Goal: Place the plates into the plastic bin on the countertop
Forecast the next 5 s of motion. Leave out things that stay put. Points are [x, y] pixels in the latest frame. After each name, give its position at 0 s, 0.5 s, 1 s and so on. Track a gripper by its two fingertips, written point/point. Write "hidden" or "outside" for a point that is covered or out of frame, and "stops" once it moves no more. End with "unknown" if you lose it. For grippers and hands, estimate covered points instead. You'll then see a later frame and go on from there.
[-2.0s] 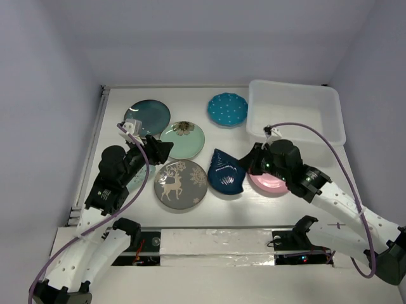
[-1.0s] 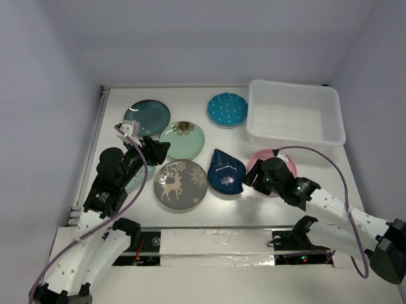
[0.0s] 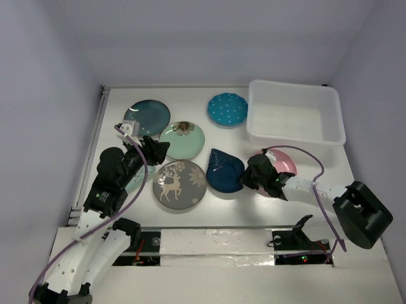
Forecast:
dark blue shell-shaped plate: [225, 172] [239, 149] [285, 110] [278, 109] [273, 122] stops
pink round plate: [272, 171] [272, 171] [272, 171] [272, 171] [272, 171] [272, 171] [272, 171] [272, 171] [263, 168] [294, 110] [313, 108]
right gripper: [240, 179]/[242, 182] [254, 156]/[256, 159] [296, 120]/[298, 123] [291, 115]/[292, 118] [284, 118]/[287, 124] [293, 114]/[296, 122] [248, 167]/[254, 170] [244, 170]/[252, 172] [240, 166]/[246, 167] [270, 110]/[274, 111] [289, 96]/[294, 98]

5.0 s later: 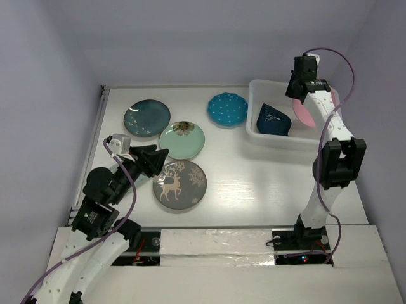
pink round plate: [313, 108] [305, 123] stops
gray reindeer plate: [180, 184] [180, 184] [180, 184] [180, 184] [180, 184] [182, 186] [200, 160] [273, 107] [297, 108] [288, 117] [278, 118]
right gripper: [289, 96]/[294, 98] [282, 111]/[289, 114] [284, 101]/[293, 106] [220, 154]/[229, 160] [198, 177]/[208, 182] [201, 183]/[205, 186] [222, 160]/[224, 162] [290, 115]/[292, 119] [311, 117]/[313, 120] [307, 122]/[308, 125] [309, 115]/[310, 122]

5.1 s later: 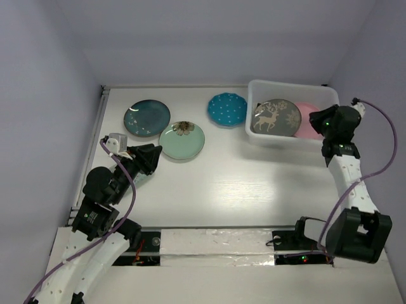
mint green round flower plate: [182, 140] [182, 140] [182, 140] [193, 131] [227, 110] [264, 111] [283, 116] [275, 119] stops
left gripper: [162, 146]/[161, 148] [158, 144]/[158, 147] [160, 145]/[159, 148] [160, 145]/[160, 148] [160, 145]/[160, 148] [161, 145]/[160, 148] [161, 145]/[160, 147] [159, 142]/[161, 147] [161, 128]/[173, 140] [197, 109]/[205, 122] [219, 105]/[221, 116]
right gripper: [310, 114]/[311, 122] [206, 136]/[211, 142] [195, 145]/[202, 151] [209, 139]/[212, 142] [245, 120]/[247, 124] [278, 119]/[280, 122] [295, 121]/[299, 125] [292, 119]/[298, 127] [296, 121]/[297, 129] [281, 132]/[282, 135] [273, 138]/[274, 141]

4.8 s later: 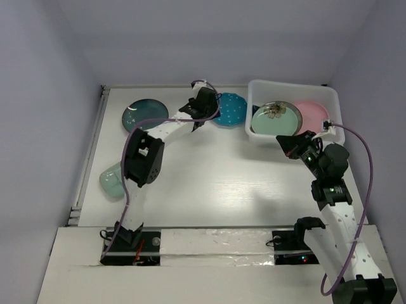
blue polka-dot plate: [228, 109] [228, 109] [229, 108] [205, 113] [203, 117] [205, 107] [233, 99] [269, 105] [285, 114] [287, 118] [279, 120]
left gripper: [215, 104]/[219, 116] [221, 105]/[222, 115] [218, 107]/[217, 113] [191, 115]/[191, 120] [187, 119]/[187, 122] [187, 108]/[187, 111] [211, 98]/[210, 101] [247, 100]/[246, 103] [265, 107]/[264, 110] [269, 108]/[265, 114] [265, 105]/[258, 114]
right gripper: [276, 136]/[277, 139] [269, 141]/[270, 143] [267, 142]/[268, 144] [265, 144]/[267, 147] [267, 145]/[268, 148] [271, 142]/[273, 144] [281, 133]/[282, 136] [287, 131]/[289, 134] [289, 134]/[290, 137] [288, 135]/[290, 138] [280, 137]/[282, 139]

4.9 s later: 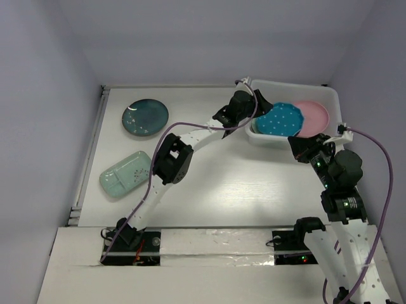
pale green rectangular plate: [127, 174] [127, 174] [127, 174] [127, 174] [127, 174] [135, 171] [197, 124] [274, 98] [291, 115] [282, 117] [280, 120]
left gripper: [273, 105]/[265, 115] [235, 103]/[232, 109] [183, 117]/[183, 120] [145, 141]/[146, 144] [141, 147]/[142, 150] [140, 148]/[141, 150] [136, 149]/[137, 152] [134, 151]/[136, 153] [134, 151]/[136, 154] [135, 149]/[136, 152] [131, 140]/[144, 145]
right gripper: [287, 137]/[289, 139] [254, 136]/[255, 139] [214, 131]/[216, 133] [169, 144]/[176, 146] [147, 163]/[157, 163] [155, 165]/[161, 166] [216, 131]/[218, 133] [286, 115]/[288, 118] [302, 129]/[303, 131] [295, 122]/[300, 130] [296, 117]/[302, 130]

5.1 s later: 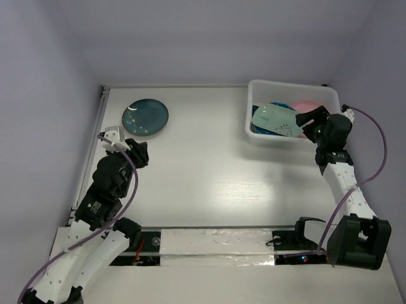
dark teal round plate: [145, 117] [145, 117] [145, 117] [145, 117] [146, 117] [147, 118] [177, 109] [234, 98] [278, 103] [286, 105] [283, 103]
left gripper: [131, 139]/[146, 143] [138, 134]/[149, 138] [145, 129]/[152, 134] [138, 125]/[143, 129] [140, 128]/[143, 131] [142, 131]/[142, 134] [168, 123]/[167, 125] [219, 109]/[219, 111] [261, 111]/[260, 113] [274, 109]/[269, 116] [277, 102]/[264, 114]
right gripper: [296, 116]/[303, 130] [266, 128]/[270, 137] [237, 141]/[238, 143] [232, 143]/[233, 145] [235, 141]/[236, 144] [238, 140]/[239, 143] [250, 137]/[251, 140] [269, 137]/[270, 139] [278, 139]/[279, 142] [281, 141]/[282, 144] [282, 142]/[283, 144]

